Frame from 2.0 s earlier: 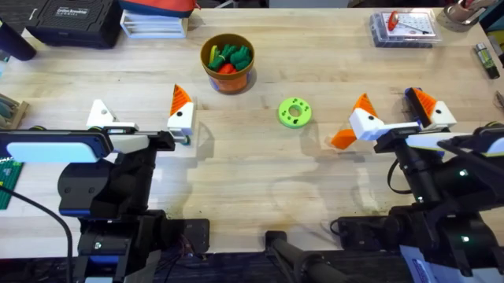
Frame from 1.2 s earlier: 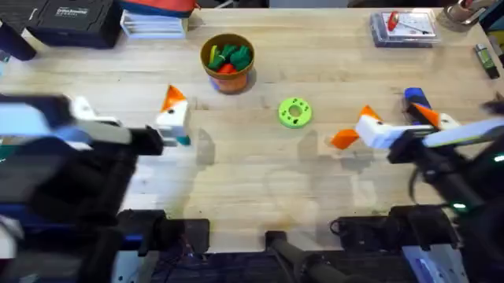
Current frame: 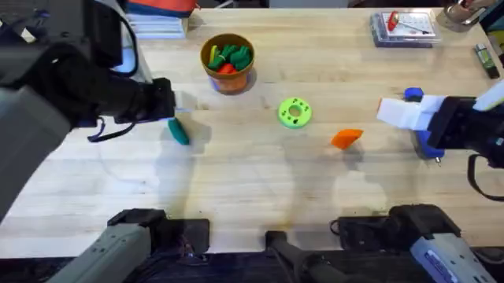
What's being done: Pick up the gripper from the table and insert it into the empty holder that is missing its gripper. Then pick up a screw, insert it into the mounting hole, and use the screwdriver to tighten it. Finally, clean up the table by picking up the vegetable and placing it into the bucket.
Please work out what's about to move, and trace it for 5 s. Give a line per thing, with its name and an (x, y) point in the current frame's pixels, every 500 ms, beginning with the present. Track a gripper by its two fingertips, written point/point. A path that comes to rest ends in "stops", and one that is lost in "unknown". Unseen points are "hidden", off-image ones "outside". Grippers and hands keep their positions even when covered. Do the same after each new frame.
left gripper: (122, 88)/(189, 96) (154, 29)/(246, 75) (164, 30)/(250, 83) (187, 62)/(260, 120) (215, 103)/(271, 163) (221, 112)/(274, 173) (222, 113)/(275, 174) (223, 115)/(276, 175) (219, 114)/(274, 165) (217, 114)/(273, 162) (217, 114)/(273, 161)
right gripper: (379, 108)/(406, 99) (379, 108)/(406, 99) (379, 108)/(406, 99) (379, 108)/(406, 99) (379, 108)/(406, 99) (379, 108)/(406, 99) (379, 108)/(406, 99) (379, 108)/(406, 99) (379, 108)/(406, 99) (376, 118)/(401, 107) (354, 133)/(380, 120)

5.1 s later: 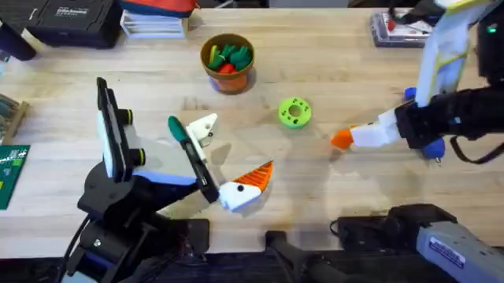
orange gripper finger: (346, 138) (346, 138) (346, 138) (346, 138) (358, 120) (302, 100) (261, 124) (238, 131) (226, 127) (217, 120) (213, 119)
left gripper: (217, 114)/(273, 161) (217, 114)/(273, 161) (217, 114)/(273, 161) (217, 114)/(273, 161) (217, 114)/(273, 161) (217, 114)/(273, 161) (217, 114)/(273, 161) (215, 113)/(272, 159) (210, 111)/(269, 153) (203, 108)/(263, 144) (202, 107)/(262, 142)
right gripper: (349, 136)/(376, 123) (341, 149)/(363, 126) (338, 150)/(356, 129) (345, 141)/(353, 133) (360, 126)/(363, 118) (295, 107)/(296, 100) (257, 133)/(255, 126) (242, 139)/(239, 131) (231, 133)/(228, 126) (223, 126)/(219, 119) (218, 124)/(214, 117)

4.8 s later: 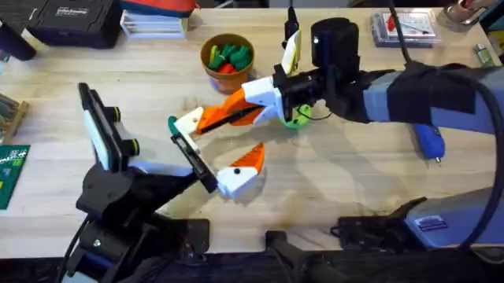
orange gripper finger: (214, 119) (211, 119) (209, 119) (213, 123) (222, 129) (225, 132) stops
left gripper: (202, 107)/(263, 142) (201, 107)/(261, 140) (199, 108)/(260, 138) (233, 113)/(264, 145) (245, 122)/(272, 160) (250, 126)/(275, 166) stops
right gripper: (220, 124)/(217, 117) (215, 124)/(211, 117) (209, 124)/(206, 117) (213, 132)/(198, 126) (227, 135)/(203, 116) (260, 116)/(233, 97) (279, 107)/(265, 95) (282, 116)/(285, 107) (282, 119)/(292, 112) (283, 117)/(289, 112) (270, 113)/(271, 109)

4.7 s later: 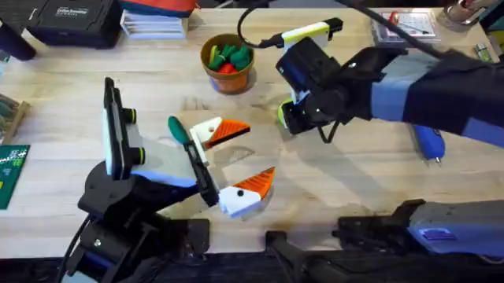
small black screw: hidden hidden (241, 106) hidden hidden hidden (211, 128) (211, 128) (211, 128) hidden hidden
right gripper: (283, 116)/(287, 112) (261, 111)/(261, 107) (238, 110)/(234, 106) (215, 124)/(211, 121) (213, 126)/(209, 123) (212, 128)/(208, 125) (212, 129)/(209, 126) (213, 129)/(209, 126) (213, 129)/(209, 126) (214, 132)/(208, 127) (212, 136)/(208, 128)

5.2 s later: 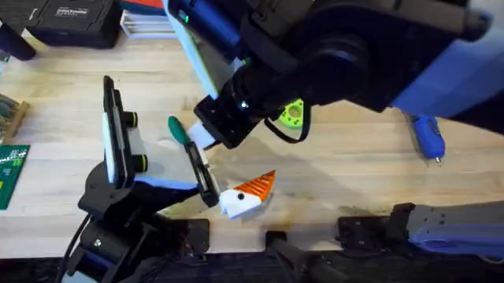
orange gripper finger: (225, 133) (226, 132) (226, 131) (230, 137) (235, 144) (239, 151) stops
small black screw: hidden hidden (213, 129) (215, 135) (218, 143) (221, 150) stops
blue electric screwdriver: (425, 125) (425, 125) (425, 125) (425, 125) (425, 125) (425, 125) (425, 125) (423, 125) (434, 111) (440, 57) (319, 43)
left gripper: (251, 129)/(276, 170) (251, 128)/(276, 170) (251, 127)/(276, 170) (254, 133)/(272, 164) (258, 139)/(268, 156) (261, 146)/(263, 149) stops
right gripper: (210, 138)/(208, 128) (240, 145)/(253, 127) (270, 153)/(298, 125) (312, 139)/(342, 114) (358, 118)/(386, 101) (404, 98)/(429, 88) (398, 112)/(431, 99) (402, 110)/(422, 105) (420, 92)/(440, 86) (430, 38)/(452, 31) (307, 24)/(341, 0)

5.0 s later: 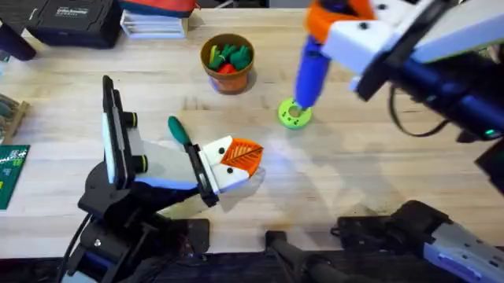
blue electric screwdriver: (319, 43) (243, 57) (197, 64) (198, 66) (202, 66) (200, 65) (199, 67) (199, 70) (224, 59) (249, 48) (282, 46)
right gripper: (307, 24)/(341, 0) (221, 45)/(251, 16) (169, 56)/(197, 25) (170, 57)/(198, 26) (175, 59)/(202, 26) (172, 57)/(200, 25) (172, 60)/(200, 28) (173, 64)/(201, 32) (198, 52)/(226, 21) (223, 41)/(251, 9) (262, 40)/(286, 15)

